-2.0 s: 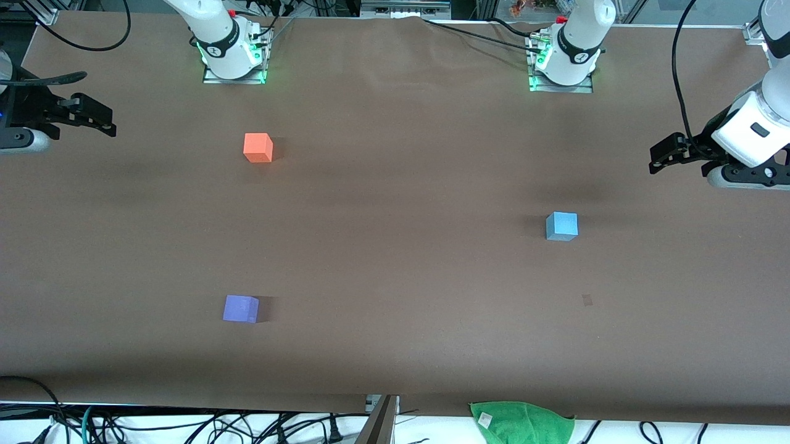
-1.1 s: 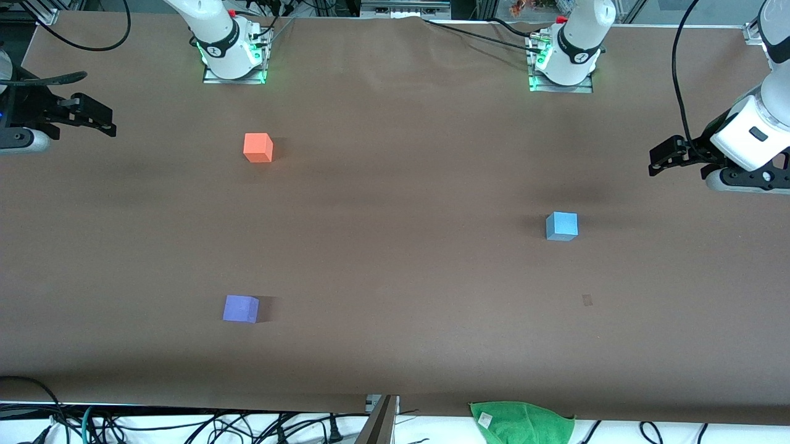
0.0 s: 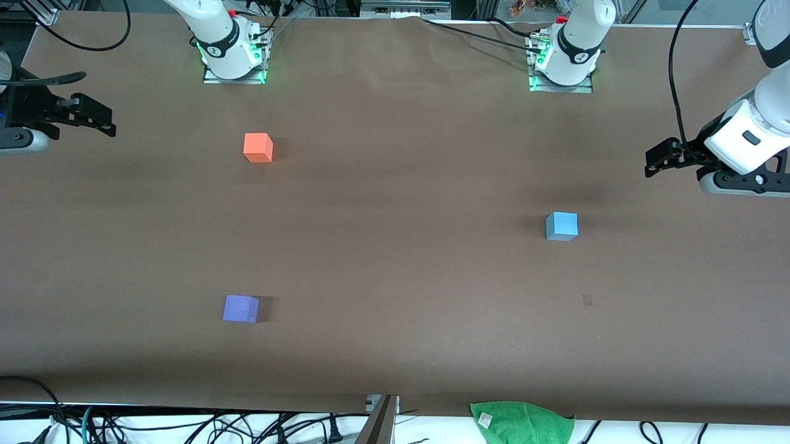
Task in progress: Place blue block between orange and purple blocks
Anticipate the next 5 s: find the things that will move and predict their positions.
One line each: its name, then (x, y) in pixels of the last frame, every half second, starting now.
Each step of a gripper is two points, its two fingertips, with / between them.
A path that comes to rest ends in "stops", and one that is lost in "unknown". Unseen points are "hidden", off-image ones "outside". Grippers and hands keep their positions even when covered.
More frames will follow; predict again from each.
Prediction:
blue block: (562, 226) (562, 226) (562, 226) (562, 226) (561, 226) (539, 223) (489, 215) (439, 208) (407, 205) stops
robot's left gripper: (648, 172)/(695, 175) (614, 189)/(656, 193) (571, 224)/(607, 229) (555, 228)/(588, 232) (549, 222)/(581, 225) (546, 224)/(567, 226) (516, 220)/(539, 224) (413, 185)/(435, 188) (394, 201)/(415, 203) (390, 200)/(424, 202) (482, 181)/(526, 180)
robot's right gripper: (60, 134)/(112, 132) (60, 134)/(112, 132) (60, 134)/(112, 132) (60, 134)/(111, 132) (60, 134)/(111, 132) (60, 134)/(111, 132) (60, 134)/(112, 132) (63, 134)/(114, 132) (69, 138)/(118, 135) (80, 150)/(128, 146) (143, 178)/(189, 171)

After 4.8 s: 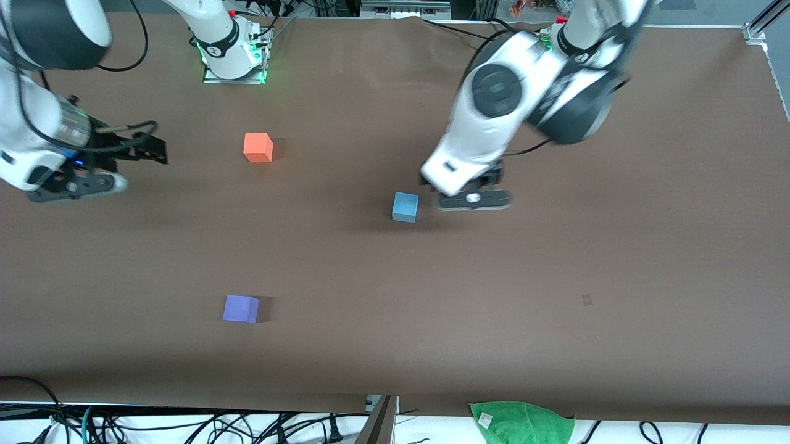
blue block: (405, 207) (405, 207) (405, 207) (405, 207) (405, 207) (405, 207) (405, 207) (405, 207) (404, 207) (403, 212) (365, 220)
robot's left gripper: (433, 186)/(474, 185) (564, 175)/(611, 179) (626, 171)/(676, 175) (623, 154)/(671, 157) (626, 155)/(673, 158) stops
robot's right gripper: (113, 165)/(160, 158) (205, 189)/(249, 186) (304, 201)/(343, 205) (356, 204)/(391, 210) (380, 200)/(412, 207) (388, 200)/(420, 206) (385, 202)/(417, 208) (387, 204)/(418, 210) (388, 205)/(417, 210) (394, 209)/(414, 213) (355, 220)/(378, 222)

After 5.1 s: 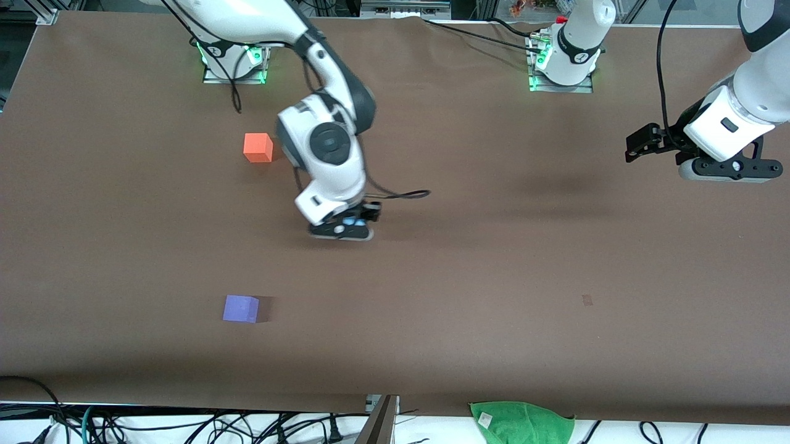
blue block: (354, 222) (277, 222) (246, 215) stops
robot's right gripper: (339, 221)/(362, 223) (261, 223)/(285, 222) (232, 213)/(254, 213) (231, 214)/(252, 214) (233, 217)/(253, 217) (231, 218)/(256, 218) (212, 212)/(247, 211) (160, 200)/(202, 196) (121, 179)/(167, 175) (101, 154)/(150, 150) (81, 137)/(134, 132)

